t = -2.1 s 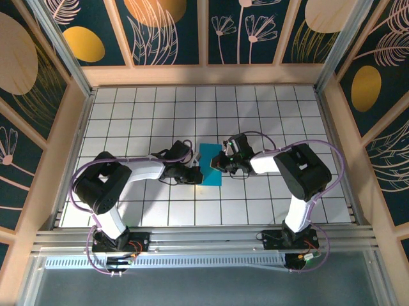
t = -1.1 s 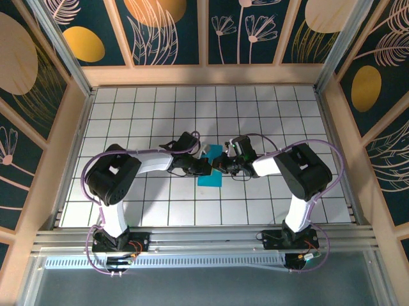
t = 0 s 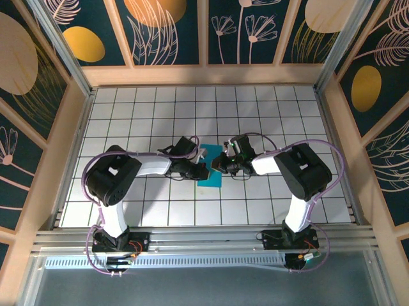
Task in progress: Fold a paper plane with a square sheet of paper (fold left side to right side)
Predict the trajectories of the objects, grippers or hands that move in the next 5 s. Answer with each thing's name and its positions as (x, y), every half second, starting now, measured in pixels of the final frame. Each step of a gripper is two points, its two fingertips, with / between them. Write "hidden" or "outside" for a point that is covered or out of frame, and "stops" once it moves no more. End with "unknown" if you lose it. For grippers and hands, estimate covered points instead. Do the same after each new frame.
robot's left gripper: (207, 178)/(207, 178) (200, 186)/(200, 186) (194, 177)/(195, 177) (193, 159)/(198, 159) (197, 164)/(202, 164) (199, 166)/(202, 166) (200, 164)/(200, 164) (199, 160)/(200, 160) (200, 159)/(200, 159) (200, 161)/(200, 161) (199, 163)/(199, 163)
robot's right gripper: (212, 167)/(212, 167) (212, 168)/(212, 168) (212, 166)/(212, 167) (217, 146)/(226, 151) (226, 154)/(236, 159) (226, 154)/(236, 160) (225, 157)/(233, 161) (215, 161)/(222, 165) (210, 157)/(216, 161) (209, 157)/(213, 160) (208, 158)/(211, 161)

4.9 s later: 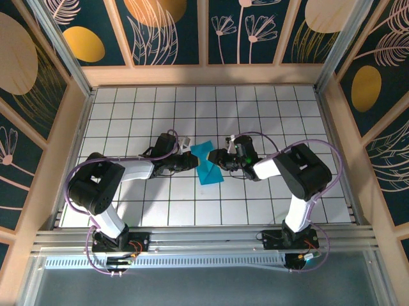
blue folded paper: (207, 163) (208, 162) (213, 132) (224, 115) (215, 115) (214, 116) (213, 119) (205, 126) (188, 136) (184, 153) (196, 162)
robot's left gripper: (199, 163)/(199, 163) (194, 163)/(199, 162) (178, 138)/(192, 134) (194, 129)/(199, 124) (210, 132)/(212, 129) (210, 131)/(211, 130) (209, 133)/(209, 133) (201, 138)/(201, 138) (180, 150)/(180, 150) (182, 164)/(182, 164) (200, 169)/(206, 171)
robot's right gripper: (207, 158)/(212, 161) (209, 158)/(209, 158) (219, 132)/(219, 132) (230, 113)/(230, 113) (220, 114)/(220, 114) (220, 114)/(220, 114) (223, 115)/(225, 116) (242, 123)/(251, 127) (264, 134)/(279, 142) (271, 135)/(286, 145) (269, 137)/(283, 146)

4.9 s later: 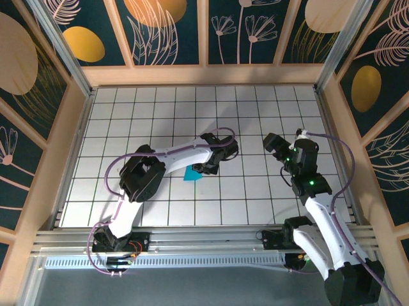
blue folded paper: (195, 162) (202, 162) stops
robot's left gripper: (198, 168)/(201, 169) (210, 168)/(219, 169) (199, 145)/(210, 142) (175, 147)/(187, 140) (171, 150)/(183, 144) (171, 153)/(184, 147) (182, 168)/(189, 165) (188, 171)/(194, 168) (189, 172)/(194, 170) (191, 172)/(196, 170) (192, 170)/(198, 168)
robot's right gripper: (269, 137)/(283, 146) (264, 139)/(278, 147) (249, 147)/(256, 152) (216, 158)/(219, 159) (212, 163)/(212, 163) stops

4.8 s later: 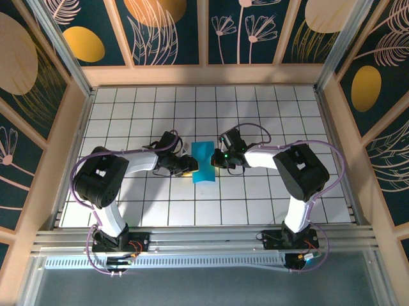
robot's left gripper: (192, 172)/(197, 170) (191, 168)/(198, 165) (194, 167)/(194, 167) (196, 168)/(196, 168) (196, 168)/(196, 168) (196, 168)/(196, 168) (196, 168)/(196, 168) (193, 170)/(198, 166) (183, 153)/(187, 150) (198, 150)/(199, 150) (200, 158)/(200, 158)
robot's right gripper: (213, 163)/(213, 163) (213, 163)/(213, 163) (213, 163)/(213, 163) (214, 156)/(223, 156) (199, 185)/(214, 177) (198, 186)/(209, 176) (198, 179)/(201, 175) (199, 178)/(199, 178) (199, 180)/(199, 180) stops

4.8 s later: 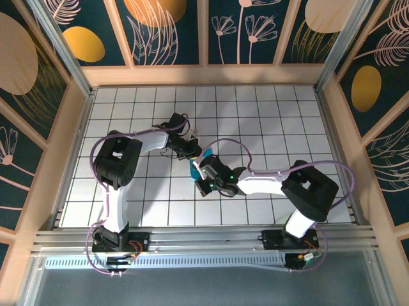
robot's left gripper: (201, 157)/(201, 157) (200, 158)/(200, 158) (201, 158)/(201, 158) (201, 158)/(201, 158) (201, 158)/(201, 158) (201, 158)/(201, 158) (201, 157)/(202, 157) (189, 143)/(192, 142) (191, 163)/(192, 163) (198, 170)/(199, 169) (199, 171)/(199, 171)
robot's right gripper: (198, 183)/(198, 183) (201, 180)/(201, 180) (206, 174)/(207, 174) stops

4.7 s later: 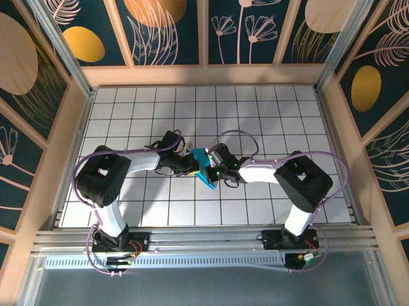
robot's right gripper: (208, 173)/(208, 173) (208, 173)/(208, 173) (208, 173)/(208, 173) (207, 173)/(208, 173) (205, 167)/(212, 165) (210, 169)/(210, 169) (208, 185)/(208, 185) (208, 186)/(208, 186) stops

